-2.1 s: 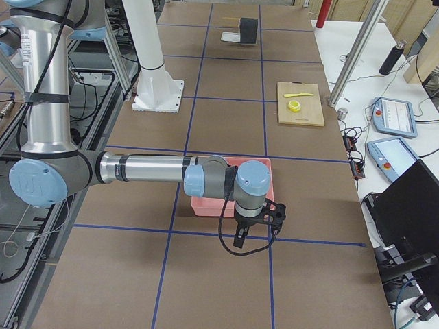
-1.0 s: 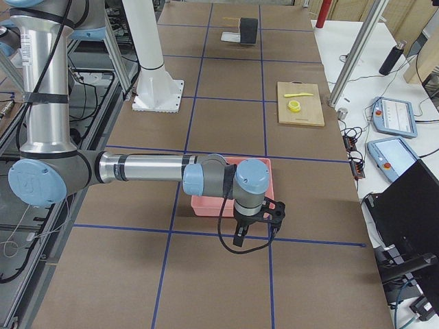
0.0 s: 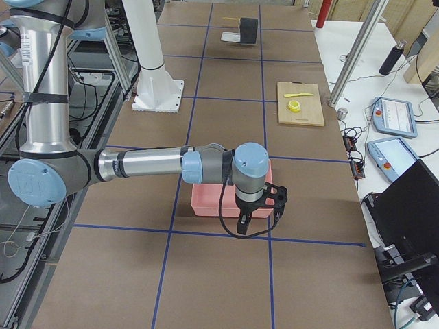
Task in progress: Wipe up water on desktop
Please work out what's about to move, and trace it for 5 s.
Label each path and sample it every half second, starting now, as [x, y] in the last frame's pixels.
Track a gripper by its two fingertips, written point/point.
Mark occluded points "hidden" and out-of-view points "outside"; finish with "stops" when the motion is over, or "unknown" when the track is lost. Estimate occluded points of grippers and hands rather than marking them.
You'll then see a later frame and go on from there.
robot's left gripper: outside outside outside/[258, 5] [257, 4]/[257, 7] [252, 16]/[252, 18] [251, 20]/[250, 22] [250, 23]/[249, 24] [248, 23]/[248, 24] [248, 23]/[247, 23] [249, 22]/[248, 22] [249, 20]/[249, 20]
robot's right gripper: [250, 206]/[244, 230] [257, 186]/[254, 209] [259, 176]/[258, 198] [259, 175]/[258, 197] [259, 173]/[259, 195] [261, 170]/[262, 192] [264, 166]/[265, 188] [265, 164]/[264, 186] stops

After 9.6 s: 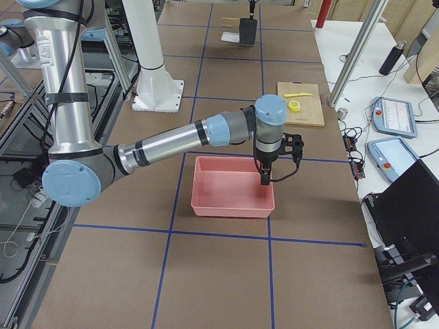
dark grey cloth: [248, 32] [248, 32] [248, 31] [249, 29] [253, 25] [262, 16] [269, 19] [272, 34] [272, 47] [270, 58] [267, 66]
robot's left gripper: [249, 21]/[249, 22] [249, 22]/[249, 22] [250, 22]/[250, 22] [250, 21]/[250, 21] [253, 13]/[253, 13] [264, 1]/[264, 1] [273, 3]/[273, 3] [274, 24]/[275, 24] [275, 35]/[276, 35] [272, 45]/[273, 45] [270, 49]/[271, 49]
robot's right gripper: [265, 161]/[264, 183] [265, 161]/[264, 183] [265, 161]/[264, 183] [265, 161]/[265, 183] [266, 160]/[266, 181] [267, 146]/[268, 167] [269, 115]/[273, 134] [256, 81]/[262, 98] [249, 77]/[257, 92] [247, 73]/[258, 87] [240, 69]/[252, 80]

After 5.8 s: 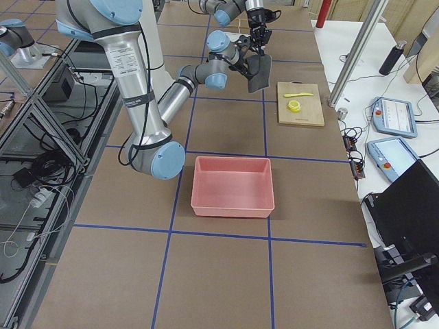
dark grey cloth: [259, 73] [255, 73] [253, 74] [255, 78] [257, 81] [257, 93] [252, 121] [249, 139] [246, 140] [240, 138] [233, 129]
robot's left gripper: [261, 58]/[261, 58] [258, 60]/[258, 60] [257, 60]/[257, 60] [256, 61]/[257, 61] [253, 56]/[262, 53] [263, 38]/[275, 34] [268, 28]/[279, 24] [269, 25]/[279, 22] [268, 25]/[278, 22] [269, 23]/[279, 20] [271, 21]/[280, 17]
robot's right gripper: [238, 67]/[250, 78] [241, 68]/[251, 77] [246, 73]/[248, 75] [247, 74]/[247, 75] [249, 76]/[250, 77] [256, 95]/[257, 95] [251, 122]/[252, 122] [245, 137]/[246, 137] [243, 141]/[244, 141] [237, 133]/[238, 133] [230, 125]/[231, 125]

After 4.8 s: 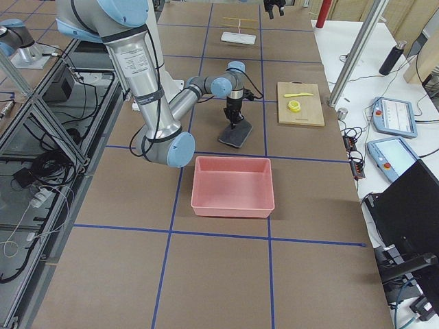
dark grey cloth: [235, 133] [231, 123] [228, 108] [227, 88] [233, 103] [239, 119] [248, 131] [256, 142] [261, 144] [265, 145] [260, 162]
robot's right gripper: [232, 128]/[233, 129] [227, 117]/[228, 118] [223, 99]/[224, 100] [223, 83]/[223, 84] [225, 101]/[225, 102] [235, 118]/[235, 119] [240, 132]/[240, 133] [251, 138]/[251, 139] [262, 133]/[262, 134] [262, 138]/[262, 140] [247, 162]/[247, 164]

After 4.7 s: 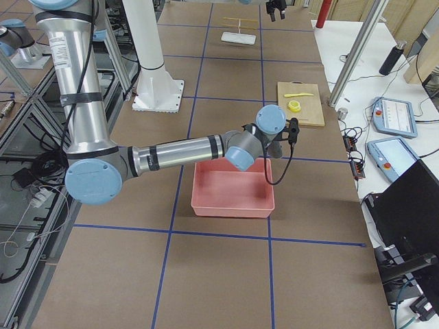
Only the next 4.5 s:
dark grey cloth: [267, 146] [256, 170] [246, 191] stops
robot's left gripper: [273, 23]/[281, 21] [272, 23]/[280, 21] [271, 23]/[279, 21] [273, 20]/[281, 18] [279, 3]/[284, 2] outside outside outside outside outside/[243, 2]
robot's right gripper: [257, 149]/[257, 150] [245, 160]/[244, 166] [240, 144]/[242, 163] [246, 153]/[251, 176] [250, 175]/[254, 198] [251, 186]/[255, 208] [243, 192]/[246, 214] [245, 205]/[249, 227] [239, 206]/[240, 229] [242, 203]/[242, 227]

